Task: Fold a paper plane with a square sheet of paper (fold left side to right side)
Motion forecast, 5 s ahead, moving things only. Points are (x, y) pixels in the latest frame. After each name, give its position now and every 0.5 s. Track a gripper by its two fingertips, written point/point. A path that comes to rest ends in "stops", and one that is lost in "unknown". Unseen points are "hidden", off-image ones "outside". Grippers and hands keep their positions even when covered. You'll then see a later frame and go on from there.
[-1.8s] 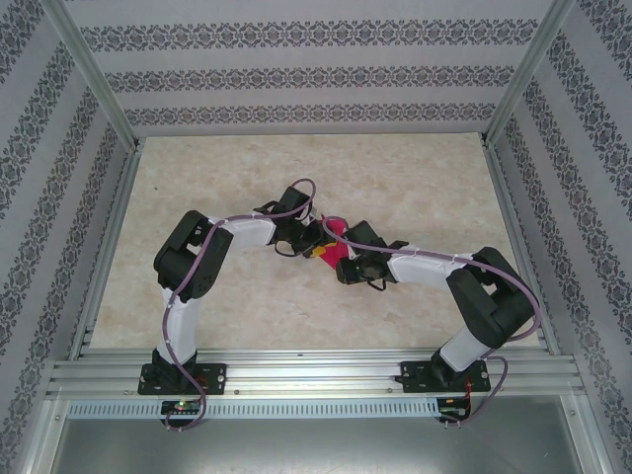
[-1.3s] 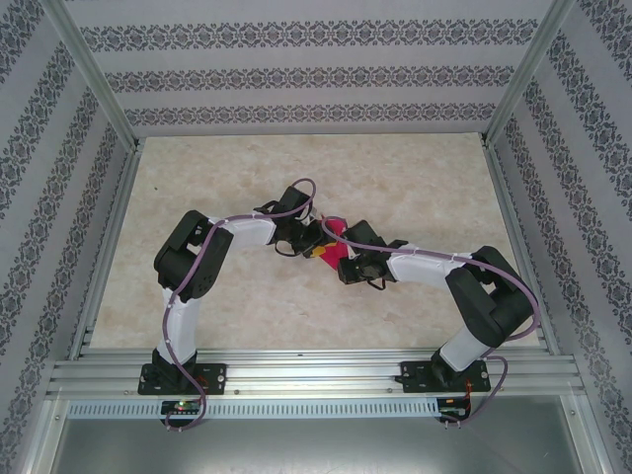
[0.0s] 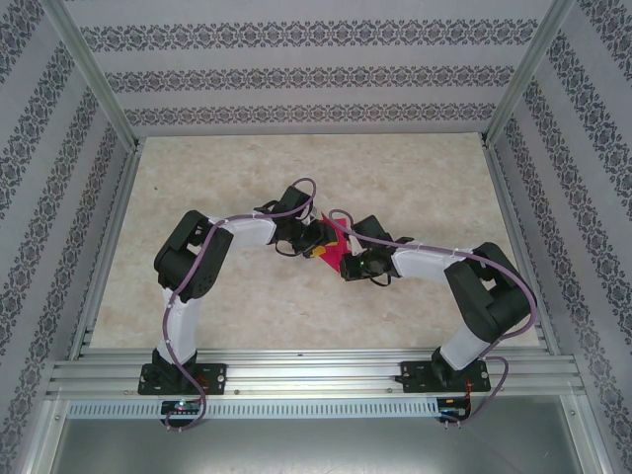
robot's right gripper: (342, 271)/(344, 271) (340, 271)/(343, 271) (341, 271)/(344, 270) (340, 270)/(343, 270) (339, 271)/(341, 270) (338, 270)/(341, 270) (338, 266)/(345, 266) (342, 259)/(349, 260) (338, 268)/(346, 268) (337, 265)/(342, 265) (338, 265)/(340, 265)

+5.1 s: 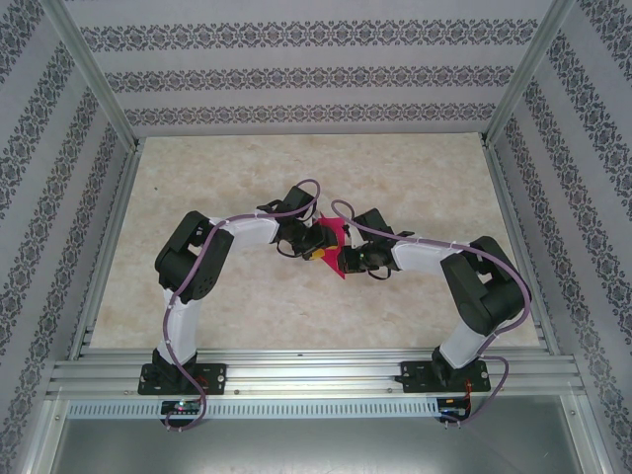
robot's left gripper: (323, 254)/(334, 247) (323, 254)/(334, 247) (323, 254)/(334, 247) (323, 254)/(334, 247) (320, 253)/(332, 247) (305, 252)/(317, 244) (312, 244)/(317, 241) (313, 248)/(318, 244) stops
robot's right gripper: (339, 265)/(339, 265) (336, 263)/(342, 263) (334, 260)/(345, 259) (335, 263)/(342, 261) (336, 262)/(339, 261) (334, 261)/(336, 260) (334, 261)/(337, 260) (333, 260)/(343, 258) stops

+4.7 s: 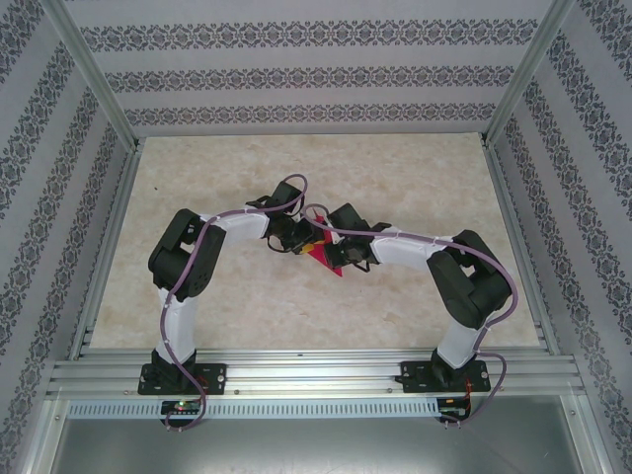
robot's right gripper: (329, 257)/(333, 256) (330, 257)/(333, 256) (327, 257)/(330, 257) (328, 257)/(331, 257) (327, 258)/(330, 258) (326, 258)/(330, 258) (325, 257)/(330, 257) (324, 258)/(333, 257) (334, 245)/(343, 246) (325, 251)/(335, 251) (324, 253)/(329, 253)

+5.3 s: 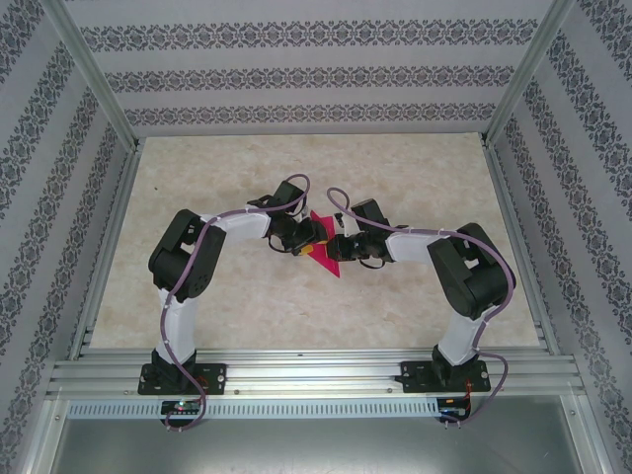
robot's right gripper: (325, 253)/(327, 253) (326, 251)/(327, 251) (326, 251)/(327, 251) (325, 251)/(328, 251) (325, 251)/(329, 251) (333, 245)/(340, 247) (335, 238)/(340, 241) (332, 236)/(336, 239) stops

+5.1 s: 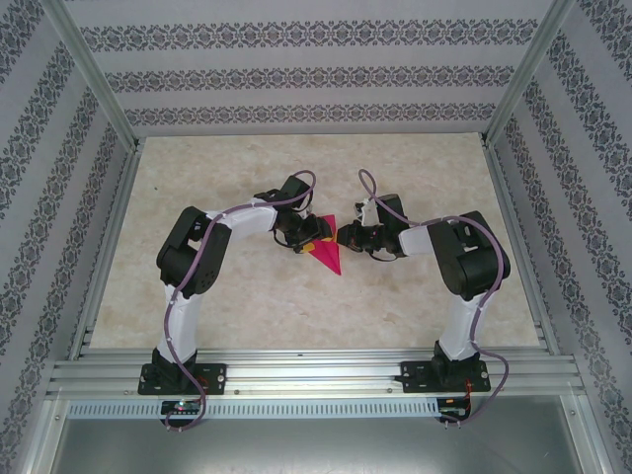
robot's left gripper: (313, 249)/(328, 240) (313, 249)/(328, 240) (313, 248)/(328, 240) (323, 234)/(329, 231) (325, 239)/(328, 238) stops
robot's right gripper: (333, 239)/(334, 240) (334, 240)/(335, 241) (334, 241)/(335, 242) (334, 241)/(335, 242) (334, 241)/(335, 242) (334, 239)/(339, 242) (334, 241)/(339, 243) (329, 260)/(334, 261) (333, 266)/(336, 267) (338, 269)/(340, 269) (335, 257)/(340, 258)

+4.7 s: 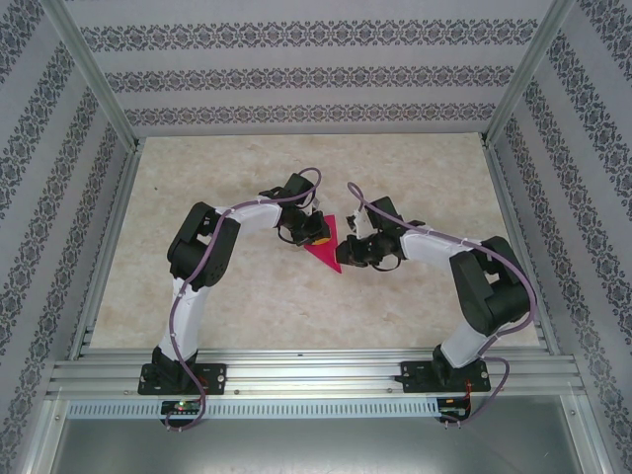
robot's left gripper: (325, 241)/(327, 240) (325, 241)/(328, 240) (325, 241)/(327, 240) (326, 242)/(328, 241) (326, 243)/(328, 242) (326, 243)/(329, 242) (324, 242)/(327, 241) (333, 248)/(336, 247) (331, 252)/(334, 250) (315, 228)/(318, 226) (298, 212)/(302, 210)
robot's right gripper: (334, 261)/(337, 261) (333, 256)/(336, 257) (327, 259)/(329, 259) (332, 272)/(334, 272) (342, 286)/(344, 286) (332, 266)/(334, 266) (335, 269)/(336, 269) stops

